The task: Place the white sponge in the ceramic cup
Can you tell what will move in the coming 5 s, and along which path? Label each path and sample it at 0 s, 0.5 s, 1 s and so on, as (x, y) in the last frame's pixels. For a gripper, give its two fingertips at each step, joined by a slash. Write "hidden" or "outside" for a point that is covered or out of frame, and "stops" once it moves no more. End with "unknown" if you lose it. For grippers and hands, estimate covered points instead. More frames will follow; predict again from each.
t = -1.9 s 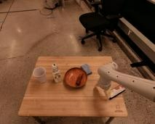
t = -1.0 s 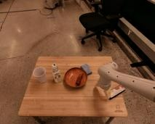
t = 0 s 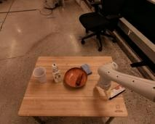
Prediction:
blue-gray sponge: (86, 69) (86, 69) (86, 69) (86, 69) (86, 69) (86, 69) (86, 69) (87, 69) (86, 69) (84, 66) (85, 63)
robot's right gripper: (106, 96)/(93, 86) (104, 92)/(91, 82) (98, 84)/(85, 76) (95, 75)/(82, 68) (94, 70)/(81, 64) (93, 69)/(81, 63) (92, 70)/(79, 65) (90, 71)/(80, 68) (85, 68)/(82, 67) (85, 65)/(84, 65) (85, 62)/(84, 62)

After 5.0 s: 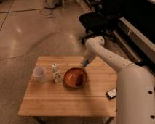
blue-gray sponge: (85, 63) (82, 69) (80, 75) (71, 81) (60, 82) (49, 82) (45, 77) (44, 69) (43, 69) (42, 69) (41, 68)
robot's right gripper: (85, 62)/(84, 62) (85, 68)/(84, 67) (81, 75)/(80, 74) (70, 81)/(69, 81) (60, 82)/(58, 82) (48, 82)/(47, 82) (43, 77)/(42, 77) (45, 69)/(43, 70) (42, 68)/(41, 68) stops

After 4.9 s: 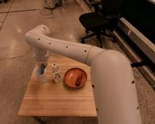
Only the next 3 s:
blue-gray sponge: (41, 69) (39, 67) (38, 67) (38, 68) (39, 69) (40, 70) (41, 72)
robot's right gripper: (42, 68)/(41, 68) (39, 66)/(38, 66) (40, 66)/(39, 66) (41, 67)/(40, 67) (43, 67)/(33, 69) (49, 66)/(32, 70) (48, 66)/(31, 70)

